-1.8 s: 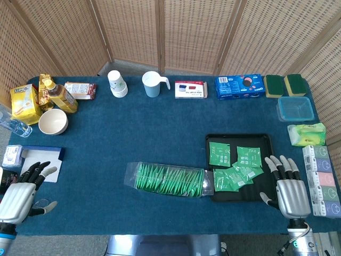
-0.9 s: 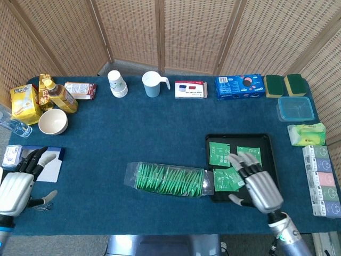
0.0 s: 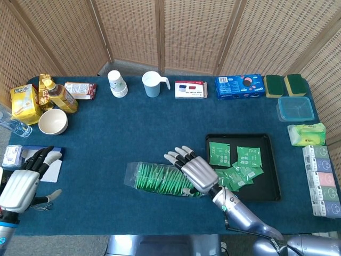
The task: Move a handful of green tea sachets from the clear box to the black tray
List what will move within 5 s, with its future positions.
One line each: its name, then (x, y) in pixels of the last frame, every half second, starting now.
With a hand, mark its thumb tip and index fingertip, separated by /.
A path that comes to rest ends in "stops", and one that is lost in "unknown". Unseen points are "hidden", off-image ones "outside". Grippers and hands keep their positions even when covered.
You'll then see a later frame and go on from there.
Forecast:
clear plastic box of tea sachets: (169, 180) (169, 177) (169, 177) (171, 177) (172, 174) (172, 171) stops
right robot hand: (183, 190)/(165, 155) (183, 166)/(168, 148) (184, 163)/(172, 153) (182, 157)/(174, 157) (183, 149)/(173, 139) (186, 150)/(173, 124) (176, 158)/(159, 126) (186, 182)/(166, 166) (185, 188)/(167, 176) (186, 191)/(168, 178) (185, 191)/(165, 178)

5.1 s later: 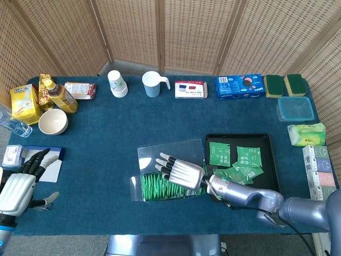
handful of green tea sachets: (176, 185) (175, 184) (176, 184) (176, 185) (176, 185) (175, 185) (175, 183) (178, 178) (188, 166) (203, 152) (223, 143)
right robot hand: (184, 190)/(164, 178) (183, 189)/(165, 177) (184, 190)/(166, 177) (183, 190)/(166, 178) (182, 188)/(166, 178) (179, 185)/(166, 177) (177, 180)/(166, 174) (184, 172)/(174, 166) (199, 163)/(193, 155) (217, 150)/(213, 143) (237, 141)/(234, 134)

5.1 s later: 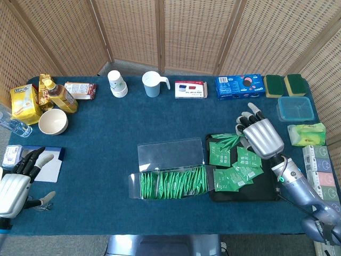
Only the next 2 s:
handful of green tea sachets: (227, 141) (240, 141) (244, 152) (245, 157) (245, 157)
left robot hand: (54, 193)/(53, 156) (54, 193)/(53, 156) (54, 194)/(52, 157) (52, 199)/(49, 162) (50, 204)/(46, 167)
right robot hand: (241, 139)/(238, 133) (253, 140)/(250, 134) (257, 145)/(248, 123) (261, 156)/(256, 127) (271, 166)/(271, 137)

